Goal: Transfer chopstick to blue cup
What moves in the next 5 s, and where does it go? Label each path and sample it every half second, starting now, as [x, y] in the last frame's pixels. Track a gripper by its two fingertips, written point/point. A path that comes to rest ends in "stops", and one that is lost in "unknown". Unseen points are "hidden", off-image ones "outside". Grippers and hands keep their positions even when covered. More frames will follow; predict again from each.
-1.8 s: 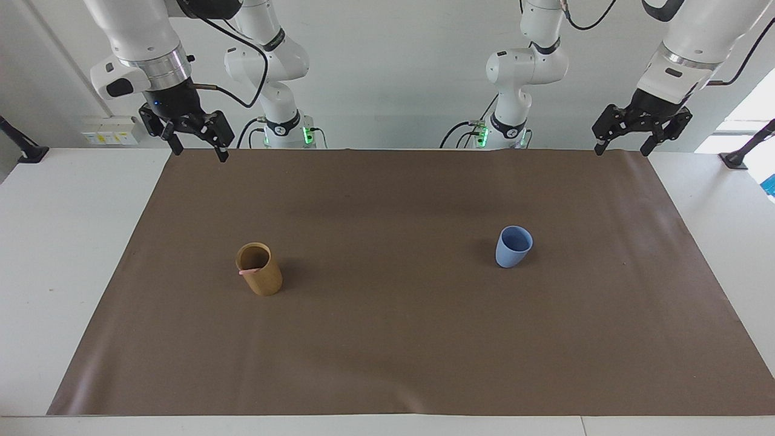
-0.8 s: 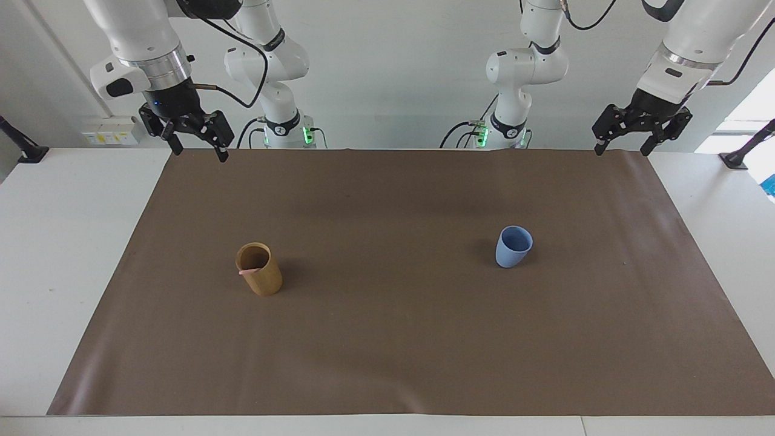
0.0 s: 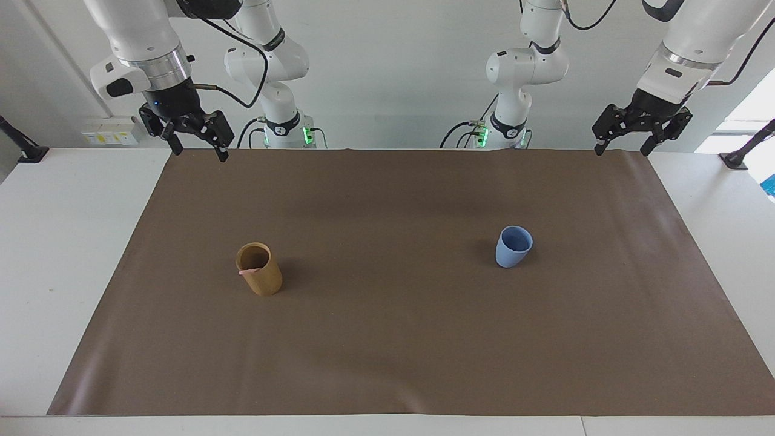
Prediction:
robot's right gripper: [181, 152]/[223, 159] [180, 152]/[223, 159] [180, 153]/[223, 160] [181, 161]/[224, 167] [187, 202]/[229, 208] [200, 238]/[242, 243] [223, 265]/[259, 267] [231, 271]/[253, 270] [233, 272]/[253, 271] stops

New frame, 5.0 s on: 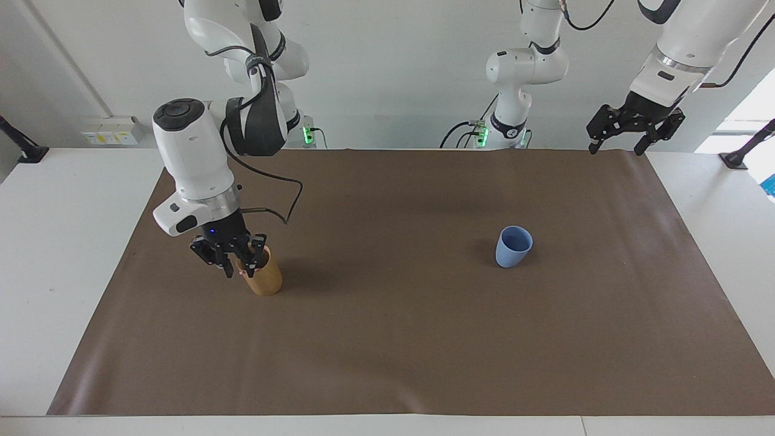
pink chopstick: [251, 271] [252, 271] [253, 270] [250, 256] [246, 235] [240, 229] [231, 233] [232, 233] [235, 233] [245, 231] [270, 228]
blue cup: [513, 246] [513, 246] [513, 246] [513, 246] [514, 246] [507, 243] [470, 239] [425, 243] [396, 251] stops
robot's left gripper: [595, 151]/[638, 152] [560, 190]/[599, 191] [537, 234]/[572, 233] [520, 247]/[552, 245] [521, 245]/[536, 244] [531, 247]/[533, 246] [483, 234]/[485, 234] [432, 246]/[434, 247] [408, 252]/[410, 252] [404, 253]/[413, 254] [429, 240]/[467, 239]
robot's right gripper: [232, 276]/[251, 275] [236, 280]/[255, 280] [241, 279]/[245, 279] [239, 270]/[243, 270] [227, 232]/[231, 232] [215, 225]/[220, 225] [212, 227]/[217, 227] [213, 227]/[218, 227] [216, 227]/[221, 226] [227, 226]/[232, 225] [256, 222]/[260, 221]

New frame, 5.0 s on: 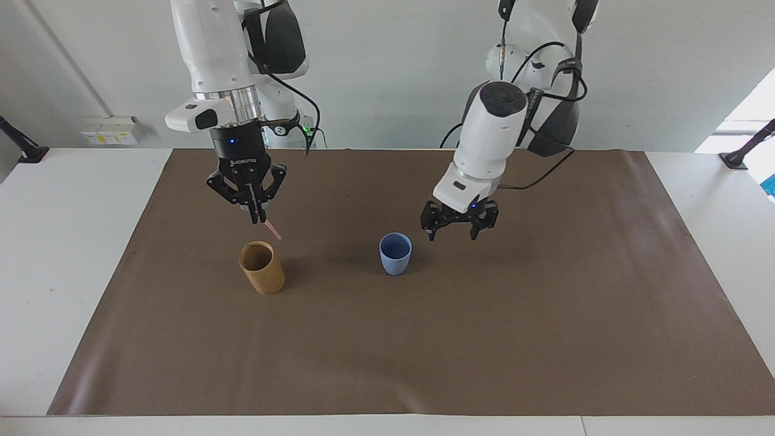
pink chopstick: [271, 228] [327, 225] [373, 226] [394, 231] [398, 233] [394, 239] [397, 255] stops
robot's left gripper: [435, 239]/[473, 238] [542, 217]/[582, 219] [601, 190]/[644, 194] [612, 153]/[657, 158] [605, 146]/[649, 150] stops
robot's right gripper: [258, 221]/[262, 221] [312, 212]/[316, 211] [379, 212]/[383, 211] [400, 221]/[403, 220] [408, 223]/[411, 221] [403, 228]/[409, 225] [390, 232]/[417, 221] [344, 211]/[381, 201] [246, 184]/[290, 183] [187, 172]/[229, 179] [183, 167]/[225, 174]

